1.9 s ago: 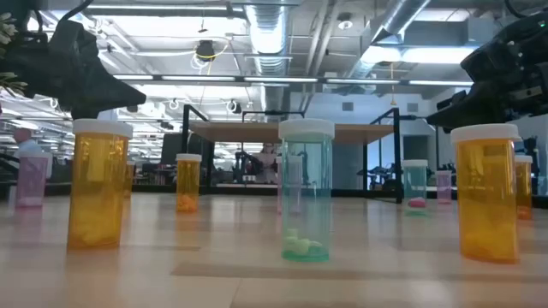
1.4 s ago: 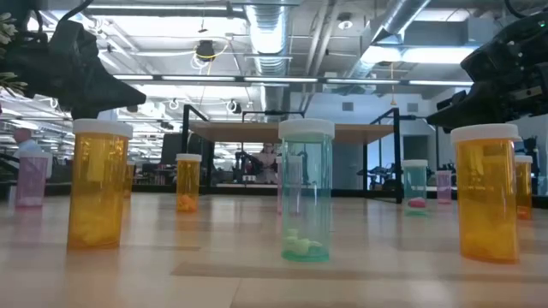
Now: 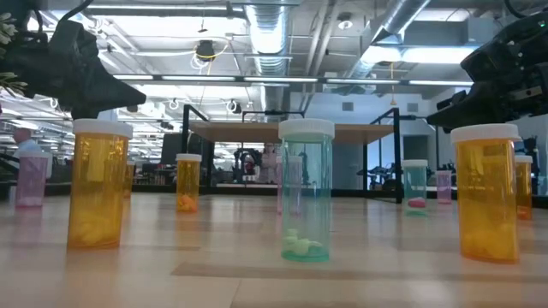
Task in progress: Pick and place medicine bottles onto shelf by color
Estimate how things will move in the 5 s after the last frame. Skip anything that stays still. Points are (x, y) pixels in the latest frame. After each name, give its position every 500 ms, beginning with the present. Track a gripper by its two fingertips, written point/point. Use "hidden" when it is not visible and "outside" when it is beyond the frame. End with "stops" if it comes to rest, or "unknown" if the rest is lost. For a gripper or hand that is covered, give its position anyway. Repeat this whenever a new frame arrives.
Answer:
robot's left gripper: (145, 100)/(145, 100) (145, 100)/(145, 100) (144, 100)/(144, 100) (144, 100)/(144, 100) (145, 98)/(145, 98) (149, 73)/(149, 73) (149, 67)/(149, 67) stops
robot's right gripper: (430, 125)/(428, 126) (430, 125)/(428, 125) (419, 123)/(418, 124) (418, 127)/(416, 127) (413, 112)/(412, 113) (410, 36)/(409, 39) (421, 71)/(422, 74) (436, 112)/(451, 122) (438, 147)/(458, 149) (440, 173)/(462, 176) (434, 170)/(453, 173)

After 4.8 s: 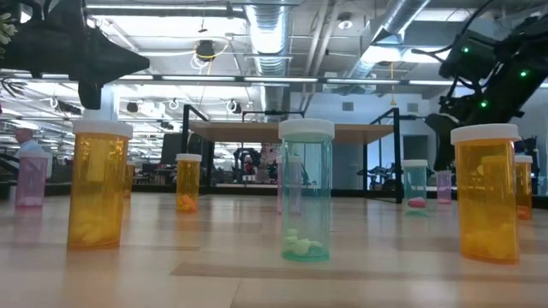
small pink pill bottle: (444, 187) (444, 187) (430, 190) (422, 196) (422, 196) (422, 196) (422, 196) (422, 196) (422, 196) (425, 194) (430, 191)
robot's right gripper: (434, 169)/(454, 173) (436, 171)/(449, 173) (439, 171)/(447, 173) (422, 162)/(434, 163) (423, 160)/(424, 156) (437, 187)/(433, 181) (450, 183)/(436, 174) (442, 183)/(423, 174) (442, 189)/(423, 180) (439, 200)/(420, 191) (448, 205)/(438, 201)

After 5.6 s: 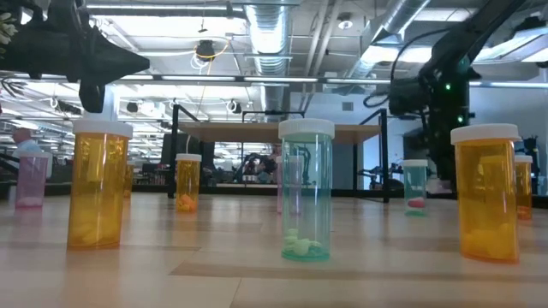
small pink pill bottle: (437, 187) (427, 136) (385, 65) (341, 23) (319, 16) (307, 16) (294, 17) (254, 24) (234, 30) stops
robot's left gripper: (149, 64)/(149, 64) (149, 64)/(149, 64) (149, 64)/(149, 64) (147, 39)/(147, 39) (152, 15)/(152, 11) (184, 23)/(186, 14) (236, 11)/outside (247, 16)/(252, 1) (245, 24)/(250, 11) (243, 23)/(246, 16) (243, 24)/(245, 18)
robot's right gripper: (460, 191)/(453, 189) (438, 148)/(434, 147) (373, 58)/(373, 61) (330, 18)/(329, 25) (304, 24)/(303, 31) (295, 29)/(295, 36) (288, 13)/(288, 20) (245, 29)/(247, 36) (225, 32)/(226, 38) stops

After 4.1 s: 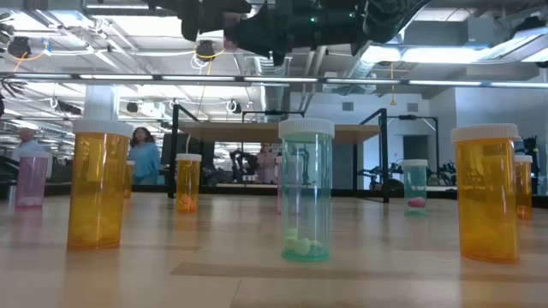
small pink pill bottle: (231, 32) (231, 32) (230, 32) (228, 41) (223, 55) (219, 68) (223, 94) (221, 112) (220, 118) stops
robot's left gripper: (244, 23)/(249, 11) (243, 23)/(245, 17) (243, 24)/(245, 18) (236, 17)/(239, 11) (225, 40)/(229, 36) (226, 68)/(231, 65) (226, 94)/(232, 93) (223, 115)/(230, 114) (218, 116)/(227, 116) stops
robot's right gripper: (225, 33)/(227, 40) (225, 33)/(227, 40) (225, 32)/(227, 40) (239, 46)/(244, 57) (272, 57)/(274, 69) (282, 73)/(285, 86) (281, 65)/(283, 79) stops

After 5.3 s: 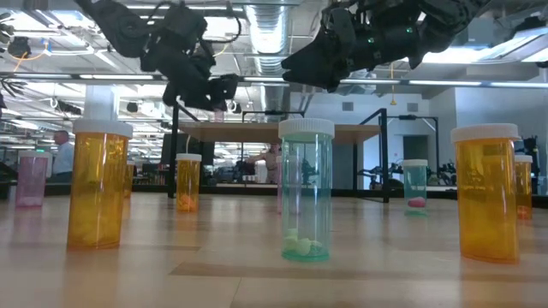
orange pill bottle: (123, 181) (123, 181) (123, 181) (123, 181) (123, 181) (123, 181) (123, 181) (123, 181) (124, 180) (124, 175) (128, 134)
robot's left gripper: (216, 110)/(225, 109) (213, 105)/(223, 103) (210, 102)/(227, 100) (195, 63)/(208, 57) (158, 52)/(163, 37) (136, 104)/(144, 98) (124, 140)/(140, 140) (111, 163)/(131, 169) (117, 173)/(133, 177) (120, 174)/(130, 175) (126, 133)/(136, 132)
robot's right gripper: (281, 65)/(283, 78) (281, 64)/(283, 78) (281, 64)/(283, 78) (281, 64)/(283, 79) (276, 42)/(276, 59) stops

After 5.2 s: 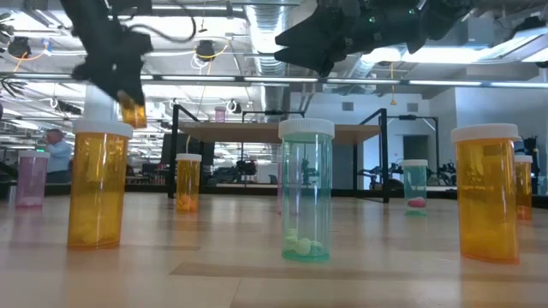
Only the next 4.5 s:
orange pill bottle: (131, 109) (172, 68) (194, 86) (212, 100) (213, 101) (211, 92) (211, 93) (215, 102) (212, 108) (212, 110)
robot's left gripper: (131, 107)/(141, 105) (172, 70)/(181, 66) (218, 87)/(225, 84) (208, 101)/(216, 100) (211, 104)/(219, 103) (207, 81)/(215, 78) (206, 92)/(214, 88) (212, 104)/(220, 101) (209, 111)/(216, 109) (207, 112)/(217, 109)

